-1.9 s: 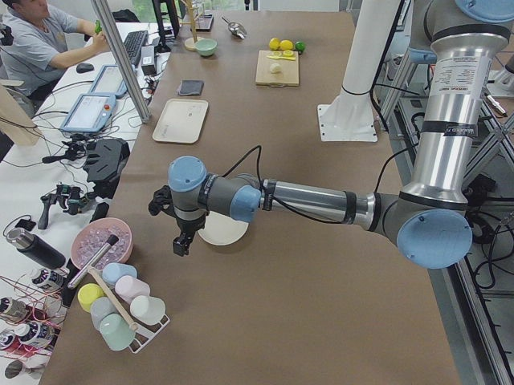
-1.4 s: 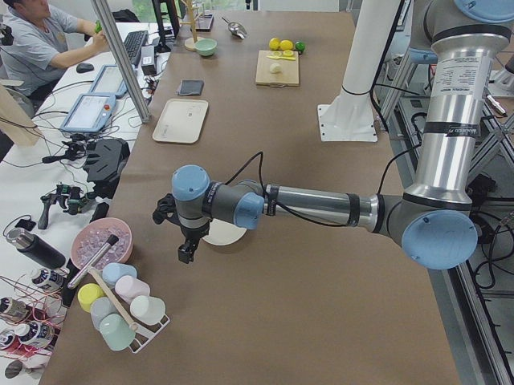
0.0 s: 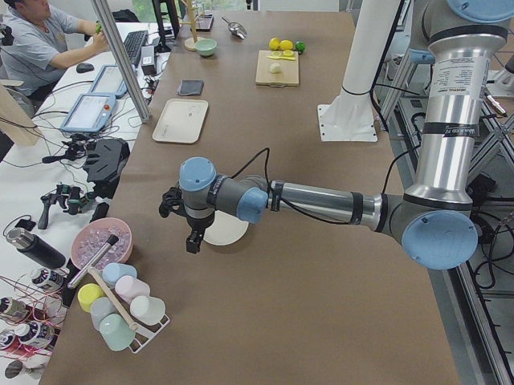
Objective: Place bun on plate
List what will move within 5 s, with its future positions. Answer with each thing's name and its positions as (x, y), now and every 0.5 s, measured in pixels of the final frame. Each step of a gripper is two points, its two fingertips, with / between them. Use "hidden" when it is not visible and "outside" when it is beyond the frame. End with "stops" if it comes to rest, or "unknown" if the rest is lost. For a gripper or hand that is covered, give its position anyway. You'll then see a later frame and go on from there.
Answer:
round cream plate: (223, 226) (223, 226) (223, 226) (223, 226) (223, 226) (223, 198) (223, 167) (224, 139) (235, 131) (246, 122) (252, 117)
left gripper: (190, 253)/(197, 252) (195, 254)/(201, 253) (199, 253)/(206, 253) (203, 252)/(210, 251) (206, 251)/(213, 250) (210, 220)/(216, 220) (214, 187)/(219, 186) (219, 157)/(223, 156) (229, 146)/(233, 145) (240, 135)/(244, 135) (245, 129)/(249, 129)
right gripper: (247, 10)/(248, 10) (247, 13)/(249, 13) (248, 15)/(250, 15) (248, 17)/(250, 17) (248, 18)/(251, 18) (250, 24)/(252, 24) (252, 30)/(254, 30) (255, 37)/(257, 36) (264, 49)/(266, 48) (272, 62)/(274, 60) (277, 70)/(278, 67)

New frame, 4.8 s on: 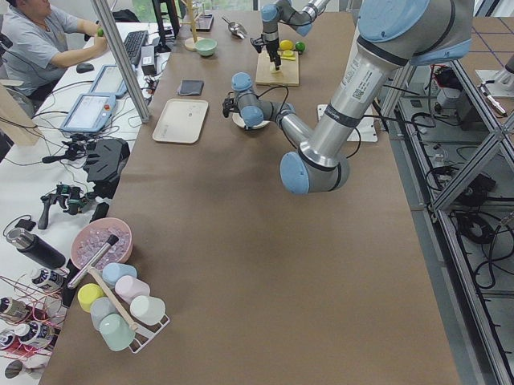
small pale bun: (275, 68) (275, 68) (270, 73) (257, 88) (249, 101) (247, 114) (247, 120) stops
left gripper: (246, 128)/(250, 128) (244, 130)/(248, 130) (239, 141)/(243, 141) (229, 166)/(233, 166) (221, 182)/(225, 182) (217, 187)/(222, 187) (210, 197)/(216, 197) (200, 212)/(206, 212) (191, 226)/(198, 227) (204, 244)/(210, 245) (215, 260)/(222, 261)
right gripper: (277, 70)/(279, 67) (276, 69)/(278, 67) (271, 74)/(272, 72) (257, 89)/(258, 86) (249, 103)/(250, 99) (248, 115)/(249, 112) (245, 105)/(246, 102) (240, 73)/(242, 71) (236, 42)/(238, 41) (242, 25)/(244, 24) (247, 10)/(248, 10)

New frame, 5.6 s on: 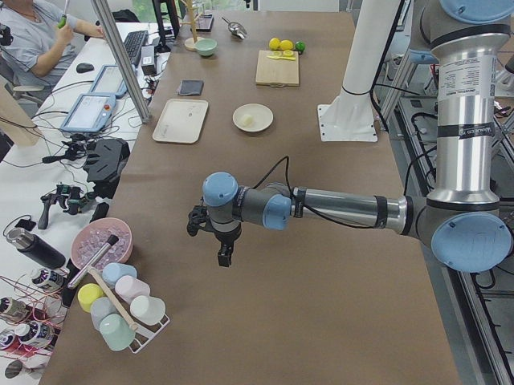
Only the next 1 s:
green-handled tool: (63, 20) (66, 25) (69, 30)

